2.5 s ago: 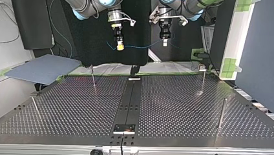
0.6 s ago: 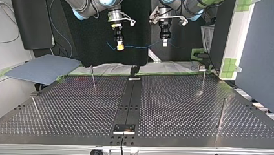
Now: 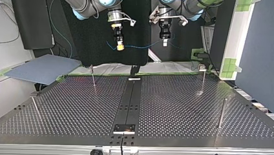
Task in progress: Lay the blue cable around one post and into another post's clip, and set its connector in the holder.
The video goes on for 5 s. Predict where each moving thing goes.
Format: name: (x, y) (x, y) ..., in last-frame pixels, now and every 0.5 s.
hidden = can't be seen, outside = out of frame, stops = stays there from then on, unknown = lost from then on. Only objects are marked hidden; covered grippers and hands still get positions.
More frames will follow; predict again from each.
blue cable: (146, 47) (146, 47) (146, 47) (146, 47) (148, 43) (149, 39) (150, 44) (150, 48) (152, 52) (155, 58) (162, 64)
robot's left gripper: (165, 45) (165, 45) (165, 46) (165, 46) (165, 46) (165, 46) (166, 45) (170, 48) (175, 54) (183, 60) (196, 66)
robot's right gripper: (120, 47) (120, 47) (120, 47) (120, 47) (126, 40) (127, 34) (127, 40) (126, 45) (125, 49) (126, 56) (129, 61)

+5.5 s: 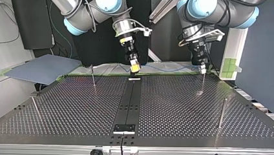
blue cable: (168, 71) (176, 78) (186, 85) (198, 95) (204, 107) (203, 108) (199, 107) (195, 107) (193, 106) (191, 105) (190, 104)
robot's left gripper: (203, 72) (216, 81) (235, 94) (259, 109) (270, 124) (264, 125) (258, 123) (247, 120) (245, 118) (239, 113) (235, 112)
robot's right gripper: (135, 67) (141, 75) (146, 81) (151, 89) (155, 99) (156, 101) (156, 100) (156, 100) (154, 100) (153, 97) (151, 93)

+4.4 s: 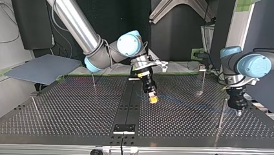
blue cable: (191, 106) (190, 104) (188, 102) (186, 101) (182, 98) (179, 96) (177, 95) (175, 95) (173, 93) (171, 91) (169, 89)
robot's left gripper: (240, 114) (236, 112) (231, 110) (228, 109) stops
robot's right gripper: (153, 98) (151, 93) (149, 92) (145, 90) (140, 85) (135, 81) (130, 78) (126, 74) (122, 71) (117, 67) (111, 65)

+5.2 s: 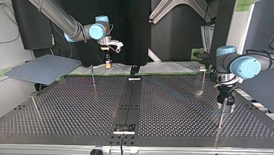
blue cable: (168, 89) (167, 88) (166, 87) (165, 87) (164, 86) (164, 86) stops
robot's right gripper: (109, 64) (103, 61) (98, 59) (94, 55) (88, 55) (84, 53) (83, 50) (84, 54) stops

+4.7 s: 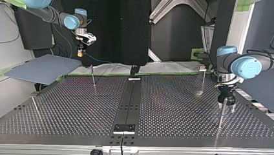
robot's left gripper: (227, 109) (226, 109) (228, 109) (223, 107) (226, 107) (228, 105) (227, 102) (234, 97) (244, 95) (246, 96) (251, 99)

